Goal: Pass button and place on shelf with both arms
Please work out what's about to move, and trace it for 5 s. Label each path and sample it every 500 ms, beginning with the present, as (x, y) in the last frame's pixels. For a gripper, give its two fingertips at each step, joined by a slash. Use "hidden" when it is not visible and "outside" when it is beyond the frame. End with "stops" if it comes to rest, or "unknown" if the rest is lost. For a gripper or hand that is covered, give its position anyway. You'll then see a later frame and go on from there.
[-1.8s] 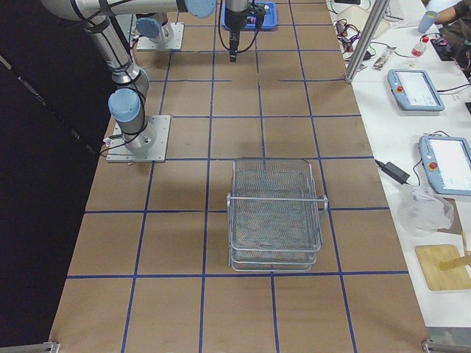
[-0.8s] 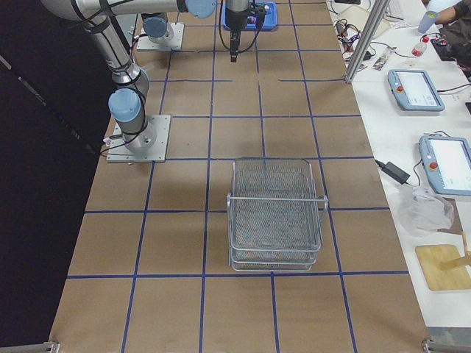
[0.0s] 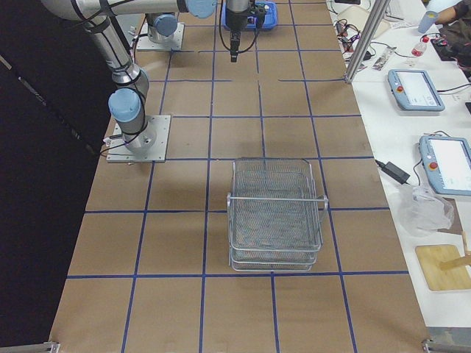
robot's left gripper: (246, 7)/(248, 14) (244, 14)/(245, 21) (244, 18)/(244, 21) (250, 15)/(249, 17) (261, 21)/(257, 22) (265, 32)/(259, 33) (262, 39)/(255, 39) stops
robot's right gripper: (235, 47)/(234, 62) (235, 47)/(234, 61) (242, 54)/(238, 68) (257, 49)/(248, 66) (261, 38)/(249, 55) (269, 33)/(252, 48) (271, 31)/(252, 42) (272, 32)/(252, 41) (272, 31)/(252, 40) stops

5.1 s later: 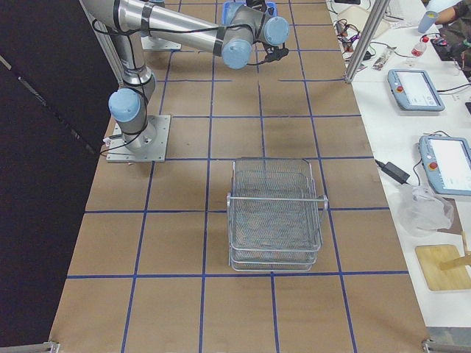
red push button: hidden hidden hidden hidden hidden hidden hidden hidden (261, 106) (262, 129) (263, 151)
robot's left gripper: (265, 37)/(258, 38) (265, 36)/(258, 38) (264, 37)/(257, 39) (264, 37)/(257, 39) (265, 36)/(257, 38) (268, 35)/(254, 38) (271, 26)/(252, 30) (267, 14)/(250, 18) (259, 5)/(245, 9) outside/(240, 2) outside
robot's right gripper: (275, 30)/(255, 38) (274, 31)/(255, 39) (272, 32)/(256, 38) (268, 35)/(258, 38) (267, 35)/(258, 38) (267, 35)/(259, 38) (272, 38)/(264, 42) (278, 64)/(271, 69) (267, 98)/(262, 105) (263, 134)/(261, 142) (264, 158)/(263, 167)

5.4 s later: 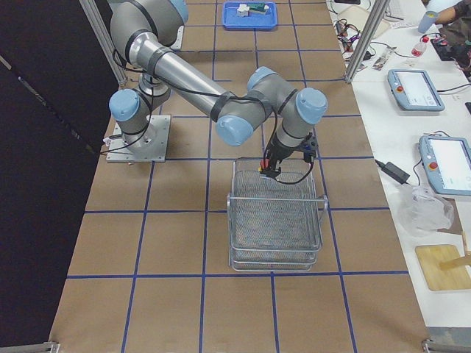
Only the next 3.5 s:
robot's right gripper: (266, 164)/(265, 173) (265, 165)/(264, 177) (265, 150)/(264, 172) (266, 104)/(267, 125) (249, 63)/(248, 78) (239, 49)/(236, 62) stops

